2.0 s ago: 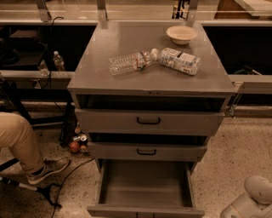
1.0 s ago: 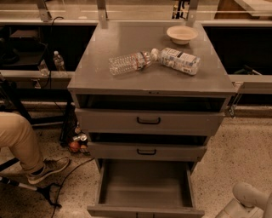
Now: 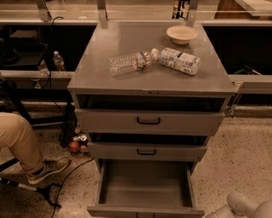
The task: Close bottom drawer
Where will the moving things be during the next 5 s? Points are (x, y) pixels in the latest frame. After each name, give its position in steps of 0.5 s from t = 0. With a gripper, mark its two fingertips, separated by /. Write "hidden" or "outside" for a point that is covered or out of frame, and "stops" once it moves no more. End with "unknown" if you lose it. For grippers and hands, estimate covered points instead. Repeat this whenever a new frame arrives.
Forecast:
gray drawer with black handle: (145, 189) (145, 189) (145, 189) (145, 189) (145, 188) (145, 188) (145, 186) (145, 186) (145, 184) (145, 182) (145, 181)
robot gripper with yellow fingers: outside outside outside outside (182, 216)/(181, 216) (178, 216)/(178, 216) (171, 212)/(171, 215) (171, 212)/(171, 214) (171, 207)/(171, 209) (170, 202)/(170, 205) (168, 198)/(168, 201)

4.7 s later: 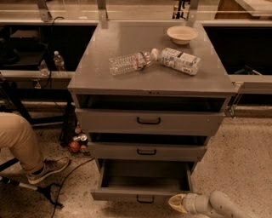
gray drawer with black handle: (145, 181) (145, 180) (145, 179) (145, 178) (145, 176) (145, 174) (145, 172) (145, 171) stops
robot gripper with yellow fingers: (170, 200)/(169, 203) (167, 197)/(167, 199) (167, 194)/(166, 197) (166, 191)/(165, 194) (164, 187)/(163, 190) (161, 183)/(161, 185) (160, 179)/(160, 182) (158, 177)/(158, 179) (156, 174)/(156, 176) (157, 173)/(156, 175) (162, 174)/(162, 177)

